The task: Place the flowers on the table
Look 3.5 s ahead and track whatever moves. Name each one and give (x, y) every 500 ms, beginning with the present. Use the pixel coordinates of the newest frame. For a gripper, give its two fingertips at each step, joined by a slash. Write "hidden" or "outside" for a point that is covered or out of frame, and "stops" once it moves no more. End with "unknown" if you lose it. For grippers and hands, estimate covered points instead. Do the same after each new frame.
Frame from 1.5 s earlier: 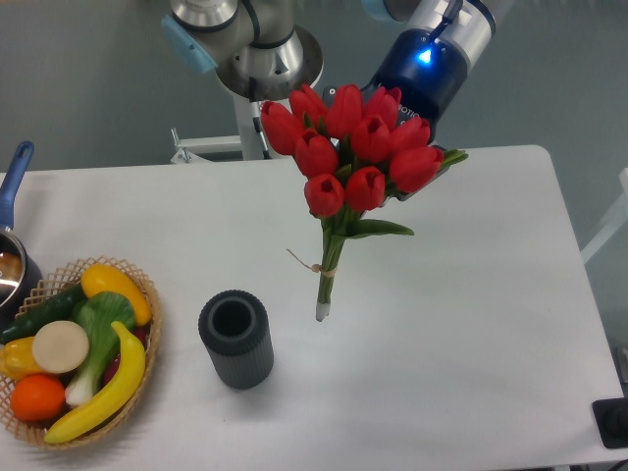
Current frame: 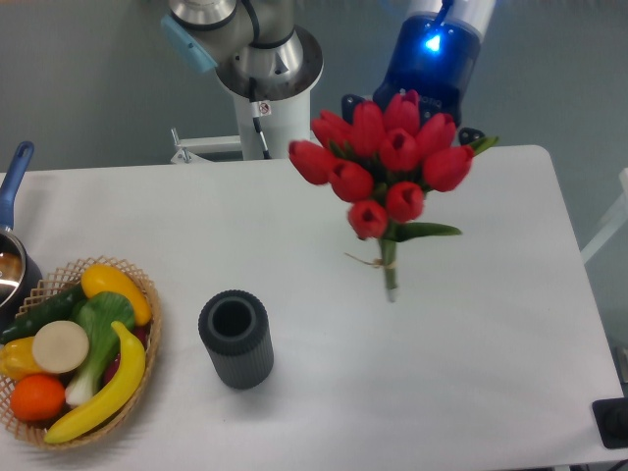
red tulip bouquet: (390, 181) (401, 207) (412, 233) (412, 259) (410, 280) (402, 300) stops
gripper: (403, 222)/(362, 209) (451, 219)/(413, 216) (440, 222)/(410, 218) (439, 246)/(413, 240) (434, 264)/(409, 257) (456, 275)/(404, 260) (498, 270)/(441, 259) (529, 247)/(471, 229)

